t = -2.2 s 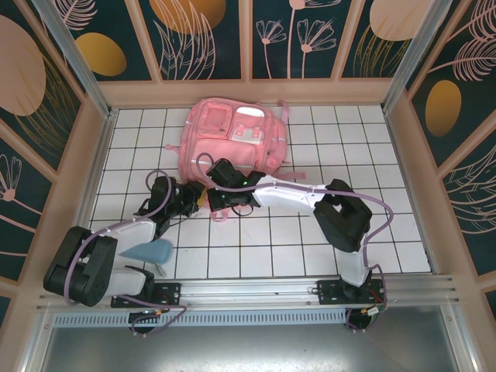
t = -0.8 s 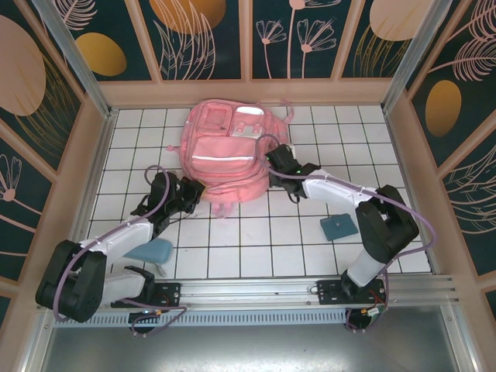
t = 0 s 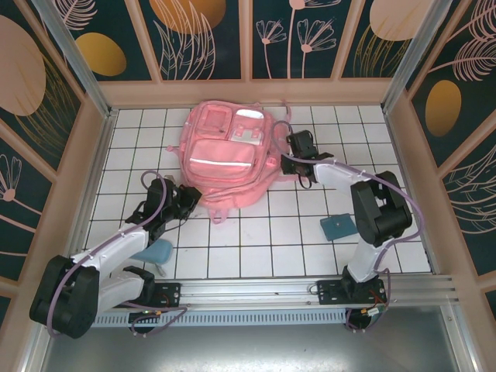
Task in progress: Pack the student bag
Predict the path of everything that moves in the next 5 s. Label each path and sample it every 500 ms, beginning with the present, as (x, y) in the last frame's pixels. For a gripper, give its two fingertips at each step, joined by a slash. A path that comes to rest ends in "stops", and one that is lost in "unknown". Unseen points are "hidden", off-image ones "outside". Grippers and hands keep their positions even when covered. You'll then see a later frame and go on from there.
robot's left gripper: (200, 195)/(201, 193) (190, 185)/(204, 176) (220, 162)/(239, 163) (238, 167)/(251, 174) (238, 166)/(240, 167) (230, 162)/(232, 163) (231, 162)/(233, 163) (231, 162)/(232, 163) (233, 161)/(235, 162) (244, 157)/(246, 158) (223, 142)/(244, 147)
robot's right gripper: (286, 162)/(291, 162) (274, 163)/(292, 163) (275, 155)/(290, 158) (285, 147)/(301, 152) (279, 145)/(289, 145) (260, 151)/(269, 149) (257, 158)/(263, 156) (260, 159)/(261, 158) (264, 160)/(265, 160) (260, 177)/(260, 177) (283, 155)/(283, 155)

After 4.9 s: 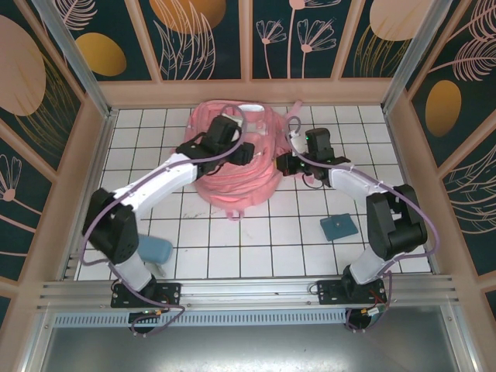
robot's left gripper: (228, 144)/(248, 149) (233, 154)/(248, 166) (238, 161)/(250, 175) (241, 160)/(251, 175) (246, 165)/(247, 167) (241, 160)/(241, 161) (240, 161)/(240, 162) (239, 160)/(240, 161) (239, 160)/(239, 161) (239, 153)/(239, 154) (245, 152)/(245, 153)
robot's right gripper: (276, 161)/(276, 161) (294, 131)/(294, 131) (289, 137)/(294, 137) (290, 137)/(298, 138) (286, 141)/(299, 143) (275, 148)/(288, 148) (275, 155)/(282, 154) (277, 159)/(284, 157) (282, 162)/(282, 162) (276, 167)/(277, 167) (261, 173)/(261, 173)

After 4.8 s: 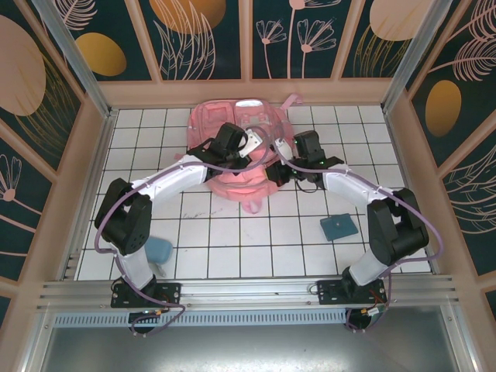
robot's left gripper: (242, 152)/(243, 153) (249, 151)/(249, 151) (247, 152)/(247, 153) (247, 152)/(248, 153) (234, 142)/(248, 146) (237, 164)/(247, 163) (240, 165)/(246, 164) (241, 164)/(242, 164) (233, 170)/(233, 170) (205, 174)/(206, 174) (192, 163)/(196, 162)
robot's right gripper: (265, 172)/(265, 172) (260, 176)/(263, 175) (275, 155)/(284, 163) (265, 148)/(271, 155) (250, 144)/(252, 146) stops

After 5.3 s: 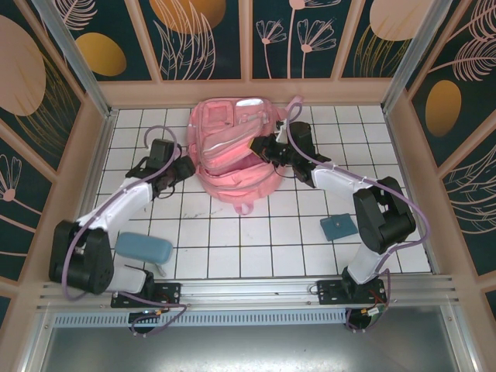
light blue pencil case: (144, 248) (146, 247) (148, 245) (167, 231) (185, 217) (186, 217) (189, 215) (199, 192) (223, 172) (250, 154) (270, 153)
robot's left gripper: (172, 173)/(188, 166) (139, 226)/(160, 213) (139, 250)/(161, 232) (169, 225)/(186, 212) (166, 221)/(188, 207) (171, 220)/(192, 203) (180, 216)/(192, 204) (187, 194)/(195, 184) (210, 173)/(220, 163) (209, 162)/(228, 151) (237, 152)/(258, 160)
robot's right gripper: (249, 145)/(250, 146) (250, 147)/(251, 148) (250, 148)/(251, 149) (251, 149)/(251, 149) (255, 152)/(256, 153) (255, 152)/(256, 153) (256, 156)/(260, 159) (255, 167)/(268, 173) (223, 188)/(236, 187) (255, 170)/(260, 171) (310, 160)/(315, 163)

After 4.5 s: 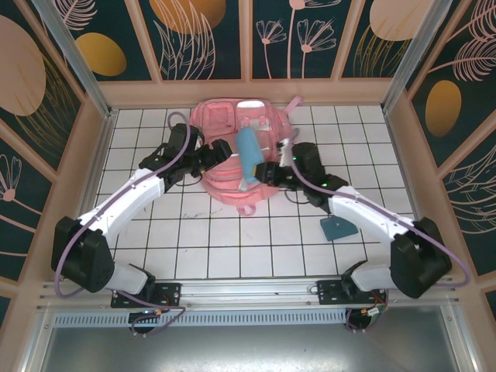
light blue pencil case: (250, 154) (270, 153) (290, 152) (309, 151) (281, 149) (252, 147) hidden (242, 139) stops
robot's left gripper: (209, 163)/(228, 151) (236, 153)/(258, 160) (245, 156)/(260, 169) (253, 155)/(257, 158) (248, 139)/(249, 139) (247, 130)/(247, 130) (244, 128)/(244, 128) (244, 126)/(244, 127) (247, 127)/(247, 127) (249, 129)/(249, 129) (247, 132)/(247, 132)
robot's right gripper: (254, 171)/(259, 172) (309, 159)/(315, 162) (309, 165)/(313, 167) (308, 165)/(312, 168) (288, 173)/(292, 176) (249, 168)/(253, 171) (234, 149)/(238, 153) (234, 141)/(242, 151) (253, 148)/(258, 158) (274, 162)/(283, 172) (331, 186)/(347, 201)

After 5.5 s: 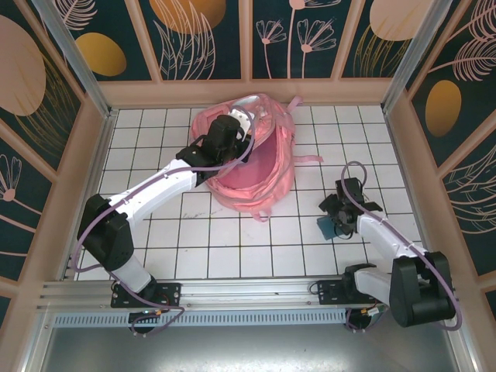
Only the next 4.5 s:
dark teal wallet: (336, 226) (321, 211) (321, 210) (319, 206) (315, 190) (291, 169) (267, 148) (260, 144) hidden hidden
robot's left gripper: (247, 134)/(247, 135) (247, 136)/(248, 136) (247, 138)/(248, 138) (247, 138)/(248, 138) (247, 137)/(247, 138) (248, 134)/(248, 135) (251, 133)/(252, 134) (254, 133)/(255, 133) (254, 125)/(273, 128) (189, 148)/(201, 140)
robot's right gripper: (327, 207)/(342, 222) (317, 190)/(332, 203) (329, 210)/(336, 220) (327, 210)/(329, 214) (324, 183)/(324, 184) (278, 156)/(279, 156) (272, 141)/(272, 141) (271, 143)/(280, 148) (288, 160)/(297, 168) (269, 176)/(283, 186)

